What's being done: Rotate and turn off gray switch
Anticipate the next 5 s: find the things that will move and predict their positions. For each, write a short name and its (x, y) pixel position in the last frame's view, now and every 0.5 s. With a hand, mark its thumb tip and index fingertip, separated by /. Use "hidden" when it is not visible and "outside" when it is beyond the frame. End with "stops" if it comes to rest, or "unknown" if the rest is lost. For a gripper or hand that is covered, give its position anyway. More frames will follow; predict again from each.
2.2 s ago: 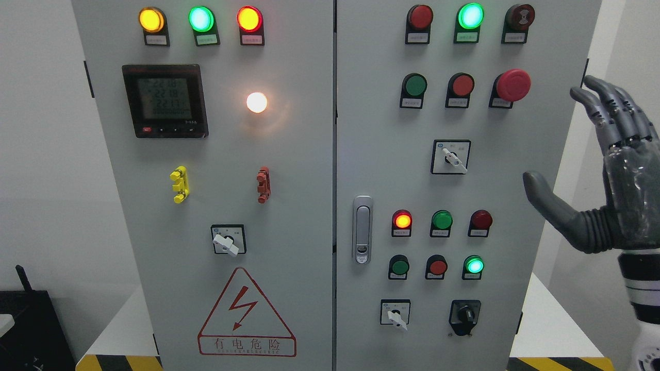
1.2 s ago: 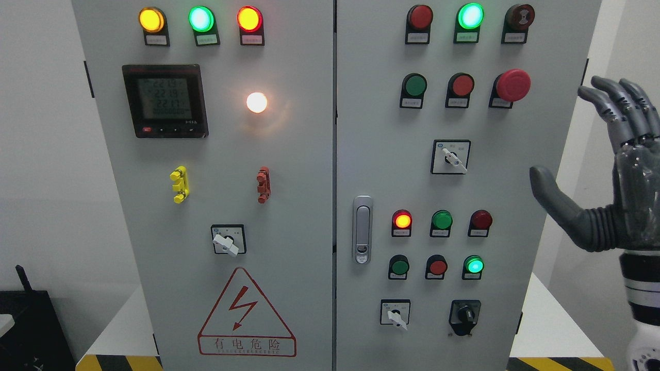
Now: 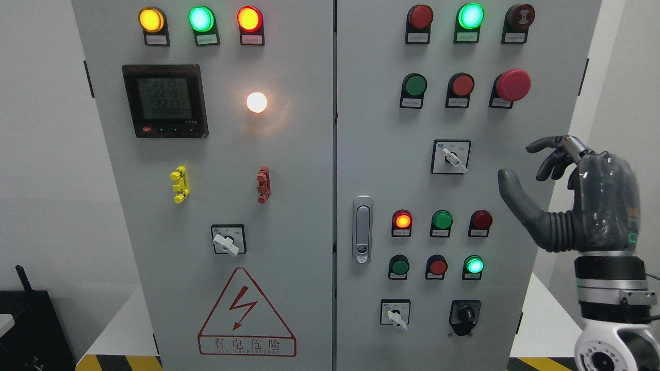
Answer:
gray five-fingered robot hand: (504, 173)/(529, 148) (479, 179)/(505, 157) (465, 179)/(493, 159) (454, 176)/(485, 157) (450, 172)/(481, 157) (448, 171)/(478, 158) (446, 169)/(475, 158) (443, 168)/(472, 159) (441, 167)/(470, 160) (440, 165)/(469, 161) (437, 163)/(465, 161)

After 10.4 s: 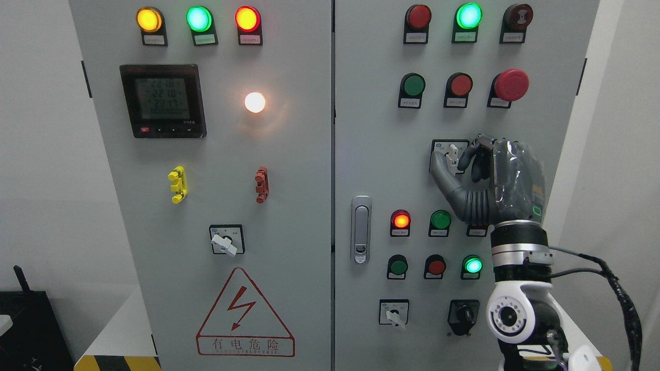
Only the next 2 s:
gray five-fingered robot hand: (436, 155)/(461, 166) (434, 157)/(460, 170) (437, 159)/(462, 167) (440, 178)/(464, 171) (448, 223)/(467, 184)

